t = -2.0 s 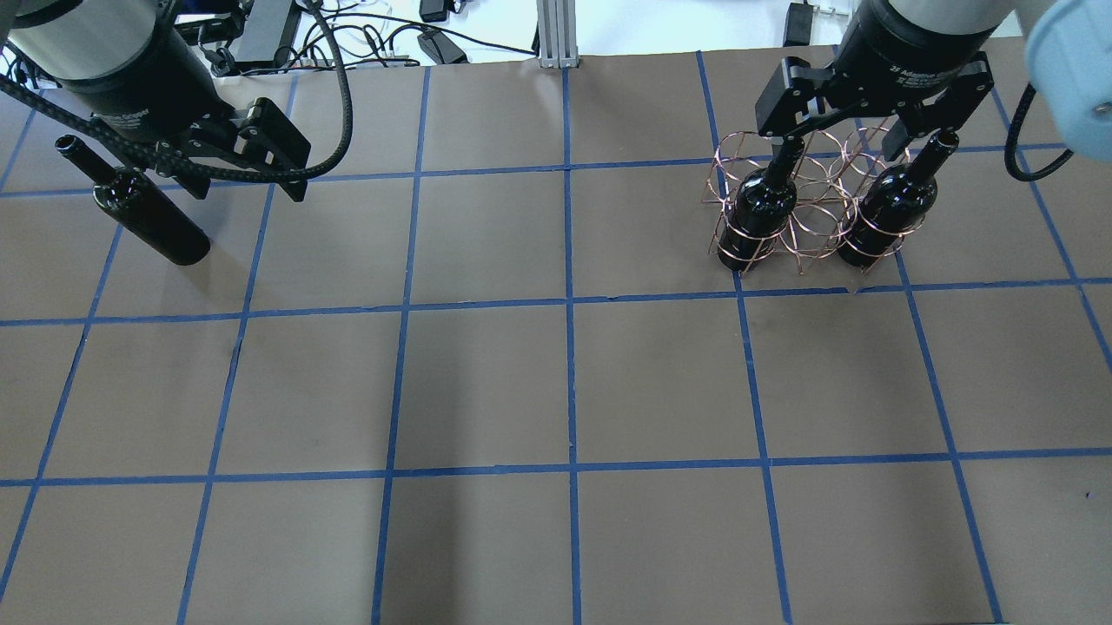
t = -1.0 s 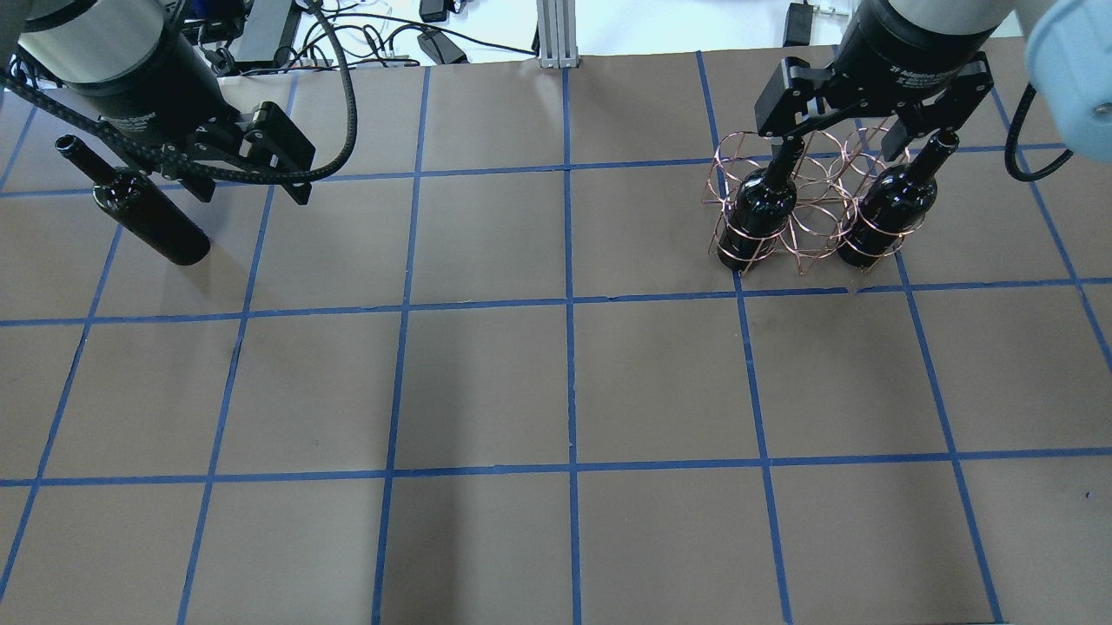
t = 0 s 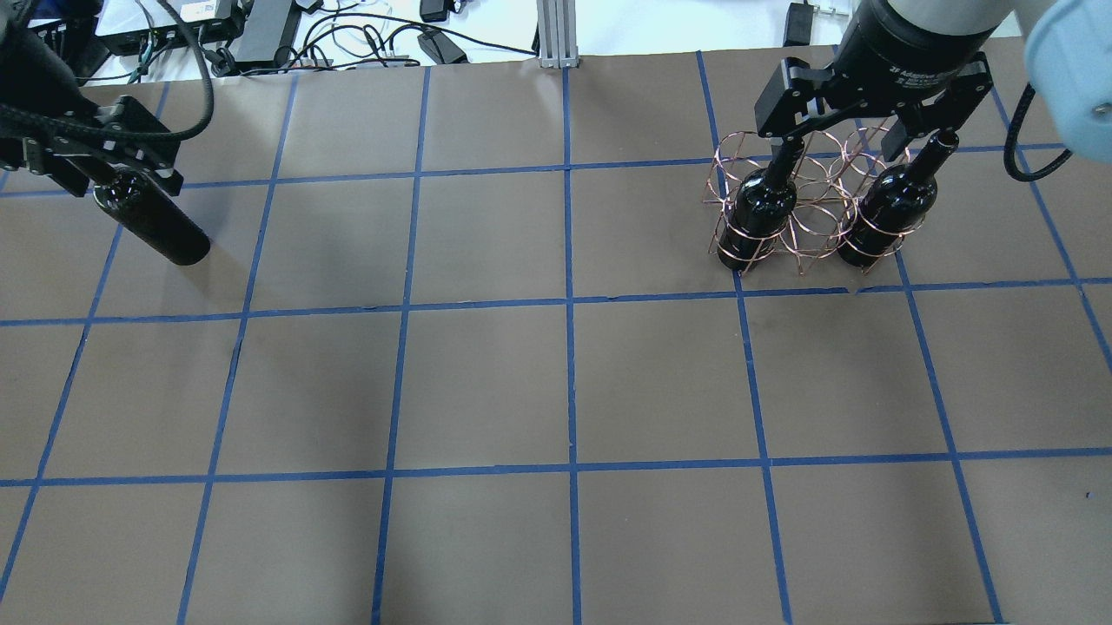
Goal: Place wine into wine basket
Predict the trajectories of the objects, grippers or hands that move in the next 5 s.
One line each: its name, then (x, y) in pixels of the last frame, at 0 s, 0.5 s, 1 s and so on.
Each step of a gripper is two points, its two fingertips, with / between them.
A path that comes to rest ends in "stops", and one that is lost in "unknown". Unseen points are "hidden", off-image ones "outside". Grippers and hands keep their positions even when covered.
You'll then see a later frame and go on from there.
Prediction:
robot's left gripper: (92, 191)/(180, 189) outside/(80, 184) outside/(31, 165) outside/(47, 150) (26, 149)/(91, 149) (54, 151)/(115, 151) (66, 157)/(124, 157) (85, 160)/(116, 160) (94, 161)/(114, 161) (102, 152)/(121, 152) (153, 130)/(154, 130)
robot's right gripper: (776, 151)/(878, 149) (776, 151)/(878, 149) (776, 151)/(878, 149) (778, 150)/(881, 147) (782, 143)/(884, 141) (800, 135)/(903, 136) stops

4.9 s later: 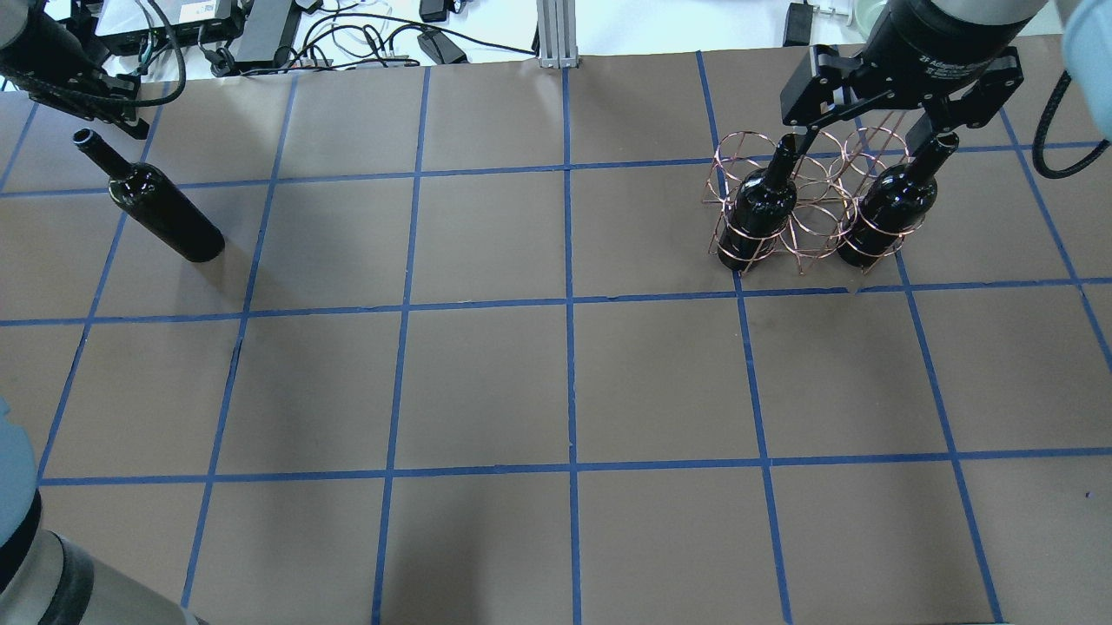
dark wine bottle: (163, 208) (163, 208) (163, 208) (163, 208) (163, 208) (163, 208) (165, 207) (177, 199) (250, 174) (334, 200) (450, 263)
robot's left gripper: (150, 130)/(151, 130) (130, 135)/(135, 135) (55, 137)/(110, 140) (55, 142)/(119, 145) (84, 149)/(127, 151) (100, 158)/(127, 159) (103, 163)/(128, 163) (108, 159)/(129, 159) (201, 124)/(225, 123) (329, 147)/(355, 145) (420, 218)/(446, 217)
robot's right gripper: (800, 141)/(903, 143) (800, 139)/(903, 141) (802, 135)/(906, 137) (807, 134)/(911, 136) (805, 139)/(909, 140) (800, 143)/(903, 144) (795, 136)/(898, 138) (794, 106)/(896, 108) stops

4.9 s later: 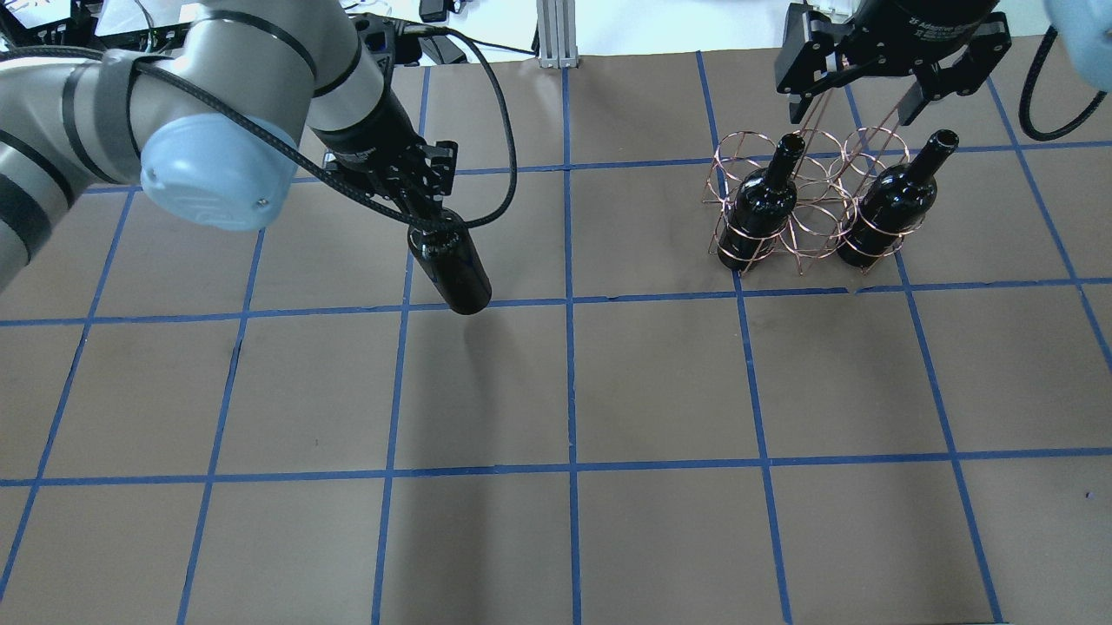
dark wine bottle: (447, 257) (465, 291) (476, 319) (472, 327) stops
robot's left gripper: (409, 205)/(435, 204) (446, 260)/(472, 261) (447, 274)/(473, 275) (444, 282)/(469, 284) (440, 283)/(466, 284) (424, 285)/(472, 287) (347, 210)/(430, 210) (194, 165)/(281, 154) (123, 179)/(213, 171) (103, 191)/(195, 186) (106, 194)/(197, 188)
robot's right gripper: (795, 110)/(896, 112) (795, 111)/(897, 113) (796, 112)/(898, 113) (800, 112)/(902, 113) (803, 118)/(905, 118) (807, 122)/(909, 118) (803, 124)/(905, 119) (737, 135)/(836, 130) (560, 175)/(648, 179) (445, 225)/(526, 235) (419, 263)/(496, 268)

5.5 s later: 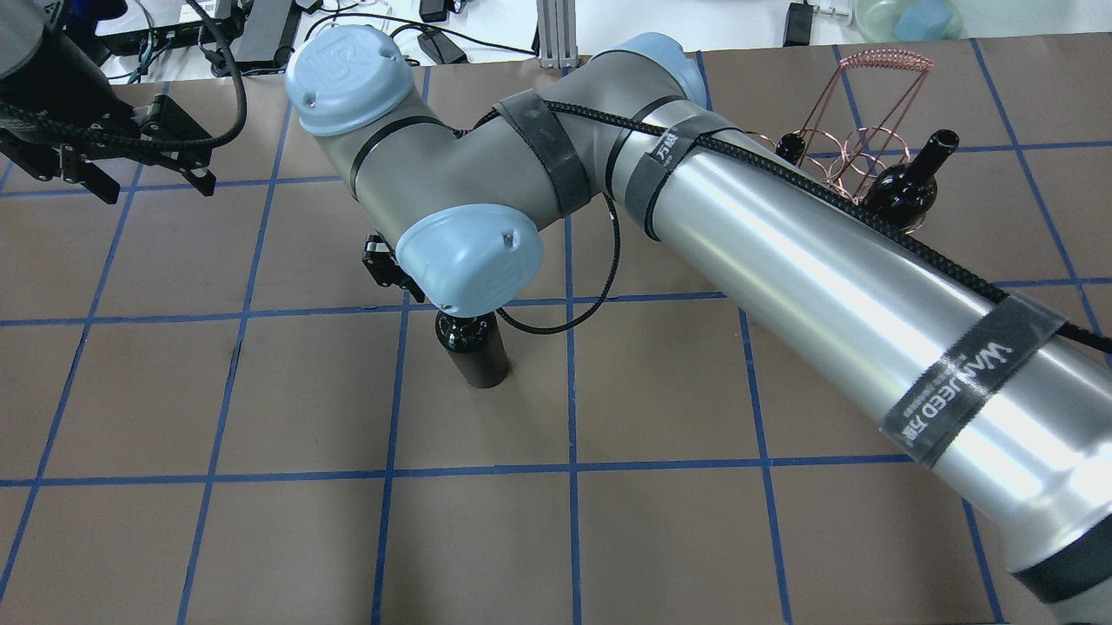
dark wine bottle: (469, 335) (469, 335) (470, 332) (528, 320) (646, 304) (782, 274) (833, 218) (865, 172) (858, 164) (848, 169) (838, 184)
robot's left gripper: (120, 197)/(209, 189) (123, 199)/(212, 192) (124, 206)/(213, 199) (136, 204)/(226, 199) (170, 202)/(260, 202) (186, 205)/(277, 207) (232, 206)/(321, 215) (222, 208)/(313, 216) (217, 217)/(310, 220) stops
robot's right gripper: (426, 292)/(497, 294) (443, 307)/(476, 308) (441, 307)/(468, 308) (485, 285)/(513, 286) (651, 266)/(681, 265) (830, 220)/(861, 215) (901, 153)/(935, 149) (891, 109)/(922, 105) (881, 103)/(910, 99) (874, 111)/(903, 107) (856, 132)/(883, 129)

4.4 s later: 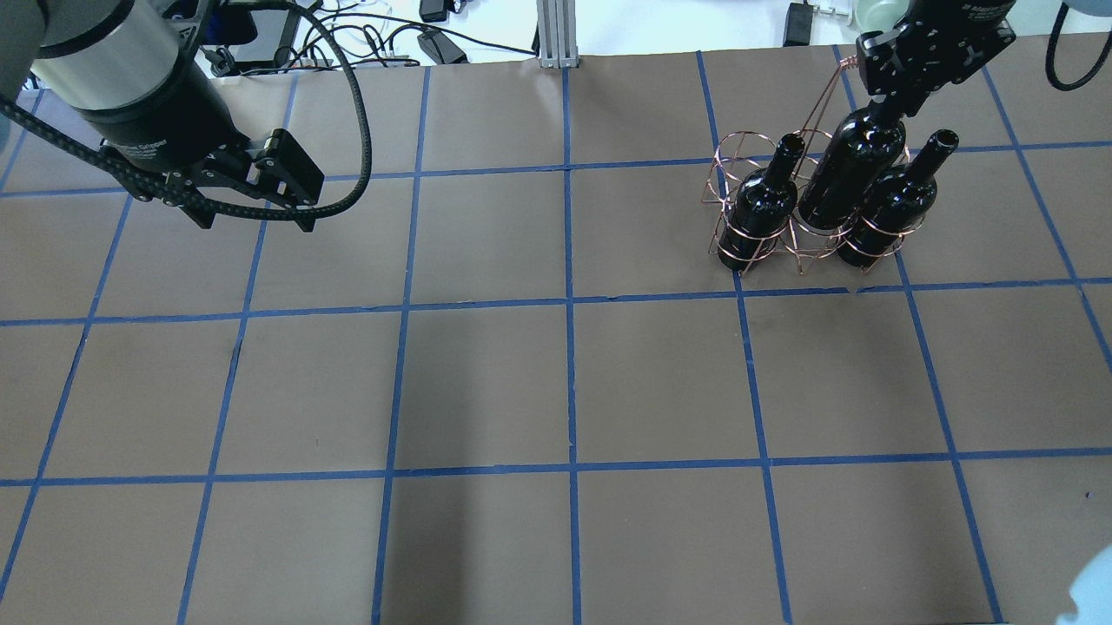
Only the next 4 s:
dark wine bottle: (851, 165) (841, 180) (831, 194) (827, 203) stops
robot's right gripper: (876, 108)/(905, 104) (863, 124)/(890, 120) (844, 148)/(870, 145) (832, 148)/(878, 141) (840, 129)/(932, 117) (797, 178)/(903, 173) (778, 185)/(883, 181) (772, 159)/(876, 156) (771, 160)/(875, 157)

